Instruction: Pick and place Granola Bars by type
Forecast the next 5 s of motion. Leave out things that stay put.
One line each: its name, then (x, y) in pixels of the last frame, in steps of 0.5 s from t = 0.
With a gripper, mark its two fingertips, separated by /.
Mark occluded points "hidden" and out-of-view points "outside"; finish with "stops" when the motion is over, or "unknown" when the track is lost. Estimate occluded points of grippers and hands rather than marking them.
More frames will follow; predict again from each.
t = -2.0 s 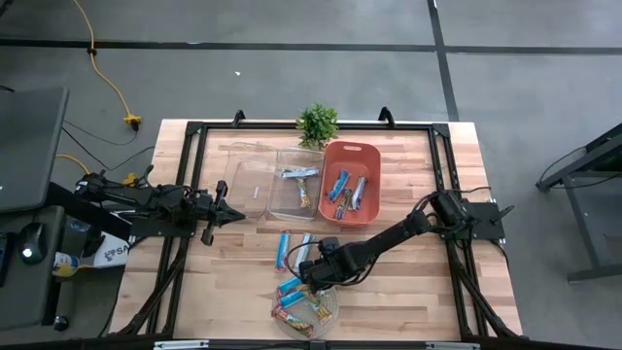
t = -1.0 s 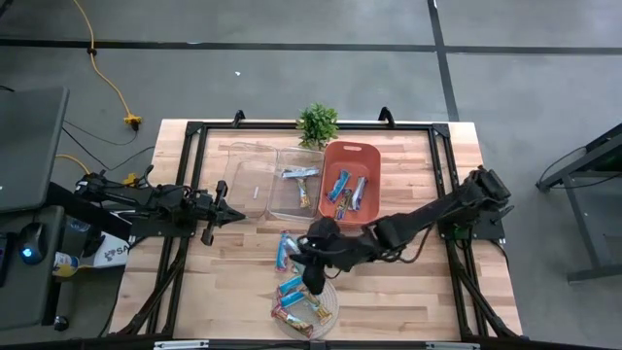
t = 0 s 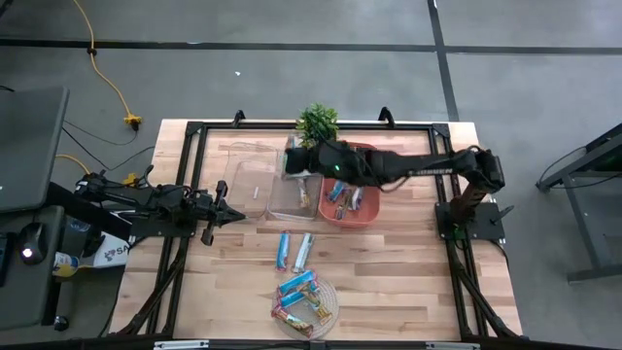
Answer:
gold and silver granola bar: (292, 151) (298, 165) (305, 179) (309, 186) (312, 191) stops
robot's right gripper: (286, 151)/(289, 151) (296, 154)/(299, 154) (294, 172)/(297, 172) (302, 180)/(308, 180) (291, 180)/(297, 176) (283, 214)/(283, 204) (305, 253)/(298, 247) (320, 256)/(313, 252) (311, 262)/(303, 258) (307, 259)/(295, 253) (307, 254)/(295, 248)

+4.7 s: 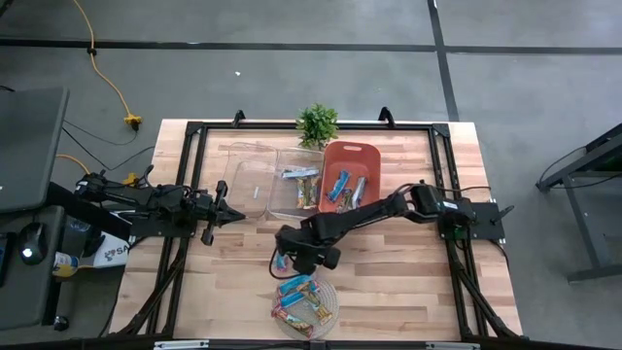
silver granola bar: hidden hidden hidden hidden hidden (294, 265) (253, 285) (225, 242) (223, 204) (260, 171) (287, 165)
robot's right gripper: (310, 257)/(298, 251) (308, 255)/(297, 249) (311, 258)/(300, 253) (311, 258)/(304, 254) (311, 256)/(307, 253) (302, 269)/(299, 266) (260, 291)/(256, 287) (227, 271)/(223, 265) (220, 197)/(222, 191) (258, 165)/(263, 162) (290, 161)/(295, 159)

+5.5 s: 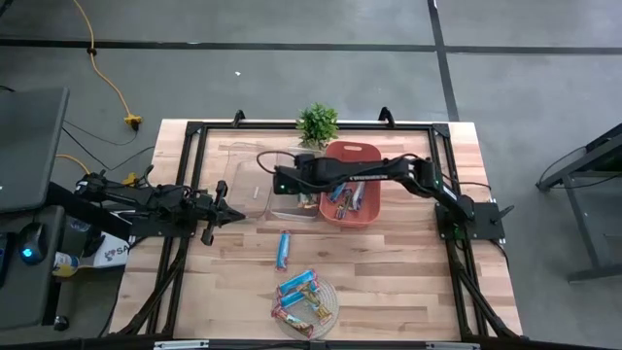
silver granola bar: (307, 178) (307, 184) (306, 189) stops
robot's right gripper: (298, 182)/(302, 182) (298, 187)/(304, 186) (289, 188)/(299, 184) (269, 182)/(278, 174) (266, 220)/(270, 209) (315, 321)/(314, 306) (334, 327)/(340, 311) (319, 324)/(326, 312) (313, 313)/(321, 298) (310, 309)/(319, 293) (308, 309)/(317, 293)

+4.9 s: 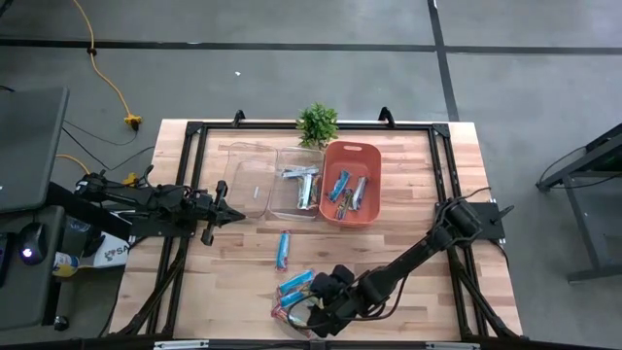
gold granola bar: (318, 307) hidden hidden hidden hidden (305, 306) (266, 303) (249, 256) (263, 191) (278, 172) (287, 180)
robot's right gripper: (309, 307)/(318, 291) (306, 308)/(315, 293) (307, 310)/(316, 295) (309, 309)/(314, 299) (310, 309)/(312, 304) (304, 318)/(305, 314) (269, 319)/(270, 315) (247, 262)/(248, 258) (254, 193)/(257, 190) (298, 173)/(300, 171) (297, 171)/(299, 170)

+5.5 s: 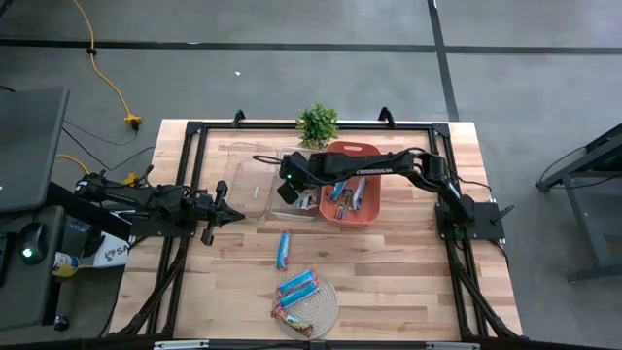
robot's left gripper: (245, 218)/(245, 218) (245, 218)/(245, 218) (245, 218)/(245, 218) (245, 218)/(245, 218) (245, 218)/(245, 218) (245, 218)/(245, 218) (245, 218)/(245, 218) (246, 218)/(245, 218) (246, 217)/(245, 217) (246, 198)/(246, 199) (245, 191)/(245, 191)
robot's right gripper: (296, 180)/(299, 178) (283, 186)/(289, 180) (269, 175)/(275, 169) (284, 171)/(286, 168) (334, 159)/(334, 159) (375, 158)/(375, 158) (392, 165)/(392, 165) (396, 170)/(396, 170) (395, 170)/(395, 170) (392, 173)/(392, 173) (393, 166)/(393, 166)

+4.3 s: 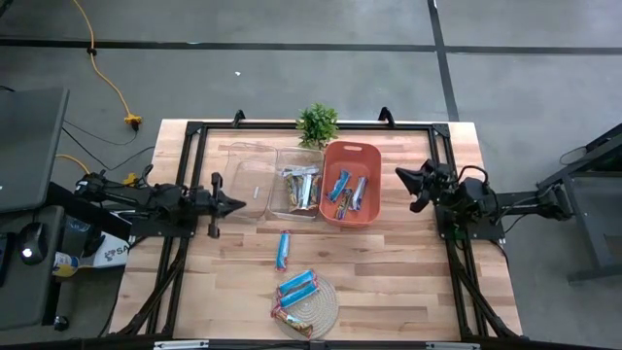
robot's left gripper: (246, 205)/(246, 205) (245, 190)/(245, 190) (242, 190)/(242, 190) (230, 177)/(230, 177) (222, 175)/(222, 175) (243, 180)/(243, 184) (249, 198)/(254, 201) (261, 235)/(268, 239) (271, 250)/(279, 255) (280, 253)/(288, 257) (287, 254)/(296, 256)

